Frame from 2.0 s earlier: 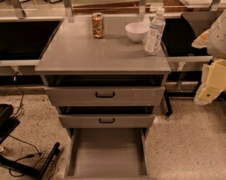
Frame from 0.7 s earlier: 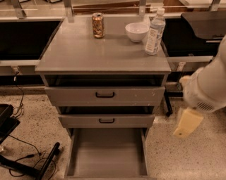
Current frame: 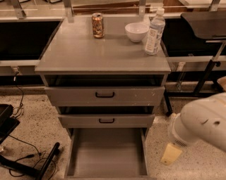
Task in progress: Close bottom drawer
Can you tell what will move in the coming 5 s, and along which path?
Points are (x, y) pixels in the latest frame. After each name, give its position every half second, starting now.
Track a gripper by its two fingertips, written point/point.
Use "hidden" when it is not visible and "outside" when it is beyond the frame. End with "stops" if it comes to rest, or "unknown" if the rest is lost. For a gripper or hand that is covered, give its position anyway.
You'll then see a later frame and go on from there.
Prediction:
robot gripper with yellow fingers: (172, 116)/(163, 163) (170, 128)/(159, 171) (168, 136)/(155, 176) (166, 145)/(152, 179) outside outside outside outside outside outside outside

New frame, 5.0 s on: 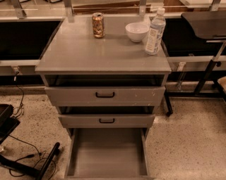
grey bottom drawer with black handle: (108, 157) (107, 156) (108, 155) (107, 152) (107, 148) (108, 145) (108, 143) (108, 142) (108, 140) stops
robot gripper with yellow fingers: outside outside outside (127, 175)/(126, 177) (126, 167)/(125, 170) (125, 159)/(124, 162) (124, 152)/(123, 155) (122, 148)/(121, 151) (121, 144)/(120, 147) stops

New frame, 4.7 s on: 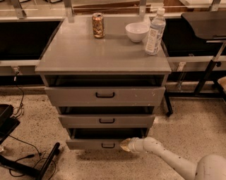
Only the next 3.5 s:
robot gripper with yellow fingers: (121, 143)/(120, 146) (121, 143)/(120, 146) (123, 141)/(119, 148) (124, 139)/(119, 150) (126, 137)/(118, 153) (125, 142)/(123, 148) (139, 144)/(138, 149) (150, 146)/(149, 151)

